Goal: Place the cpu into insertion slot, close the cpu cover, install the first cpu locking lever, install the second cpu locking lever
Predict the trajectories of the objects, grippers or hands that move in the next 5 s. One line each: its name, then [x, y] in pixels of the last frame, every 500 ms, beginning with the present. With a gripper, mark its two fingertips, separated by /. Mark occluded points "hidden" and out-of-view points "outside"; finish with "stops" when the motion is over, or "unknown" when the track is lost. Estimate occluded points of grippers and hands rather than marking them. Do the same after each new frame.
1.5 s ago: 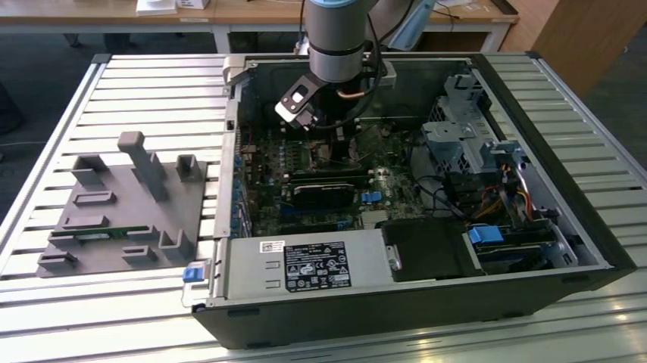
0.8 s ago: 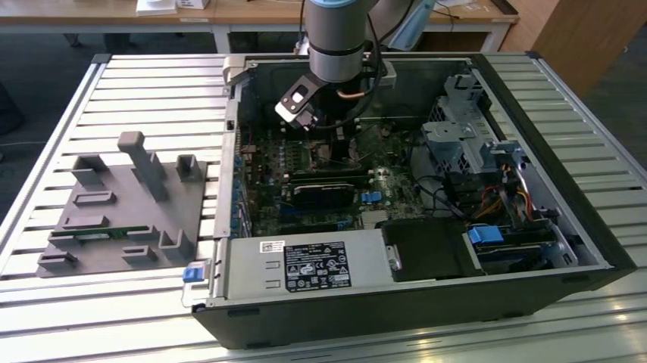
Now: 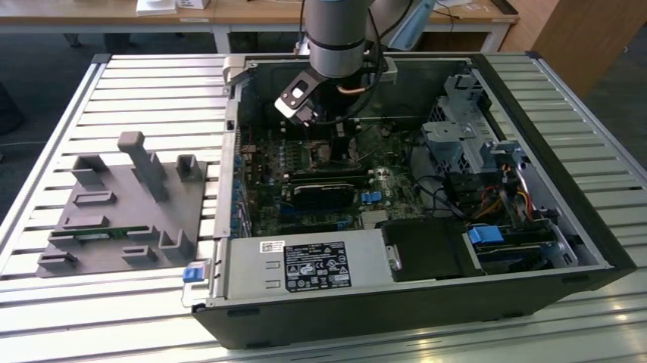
gripper: [335, 166]/[332, 146] [335, 163]/[332, 148] [334, 158]/[333, 153] [333, 155]/[333, 154] [333, 155]/[333, 154] [333, 154]/[333, 154] [333, 153]/[333, 153] [334, 153]/[334, 152] [334, 152]/[334, 152] stops

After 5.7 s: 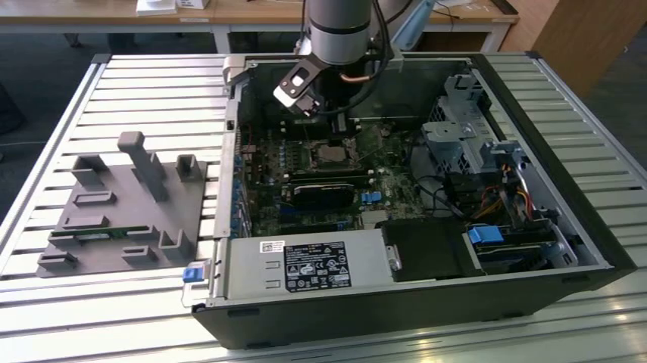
gripper: [335, 150]/[335, 150] [337, 152]/[337, 152] [340, 151]/[340, 151] [340, 146]/[340, 145] [341, 142]/[341, 142] [343, 142]/[343, 141] [344, 141]/[344, 141] [344, 139]/[344, 139] [346, 136]/[345, 136] [353, 135]/[353, 135] [357, 133]/[357, 132]

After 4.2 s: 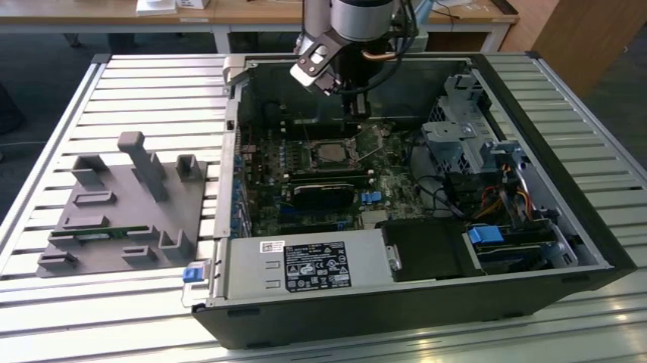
gripper: [348, 136]/[348, 136] [356, 134]/[356, 134] [358, 133]/[358, 132] [363, 132]/[363, 132] [365, 132]/[365, 132] [365, 133]/[365, 132] [368, 133]/[367, 132] [371, 133]/[371, 132] [373, 133]/[373, 132] [377, 133]/[377, 133] [381, 134]/[381, 134]

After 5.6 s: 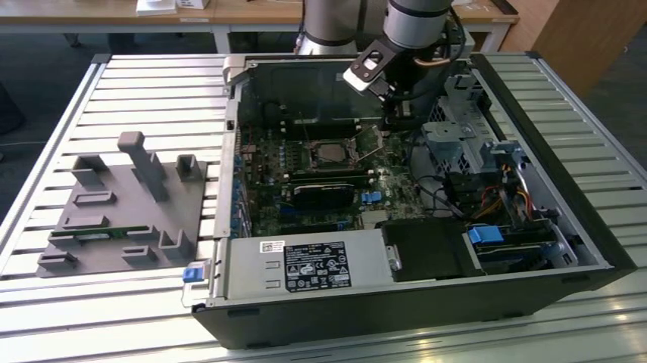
gripper: [385, 135]/[385, 134] [387, 135]/[387, 135] [390, 136]/[390, 136] [391, 137]/[391, 137] [391, 139]/[391, 139] [386, 140]/[386, 139] [380, 140]/[380, 140] [376, 140]/[375, 140] stops

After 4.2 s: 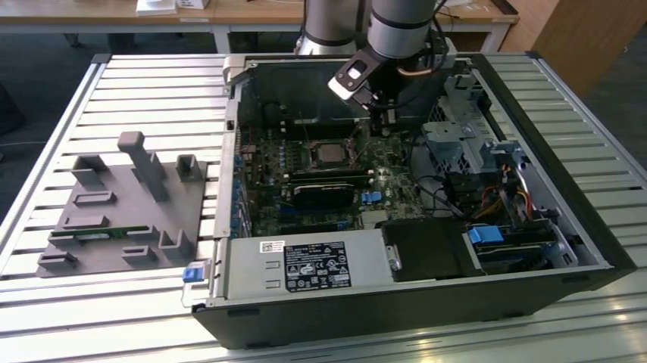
metal CPU socket cover: [360, 139] [358, 139] [357, 139] [355, 139] [351, 140] [348, 141] [344, 142] [341, 145] [338, 148] [335, 151] [332, 154]
gripper: [374, 140]/[374, 140] [372, 140]/[372, 140] [370, 141]/[370, 140] [367, 141]/[367, 141] [364, 141]/[364, 141] [361, 142]/[361, 142] [359, 143]/[359, 142] [357, 144]/[357, 144] [356, 146]/[356, 146] [350, 147]/[350, 147] [347, 149]/[347, 149]

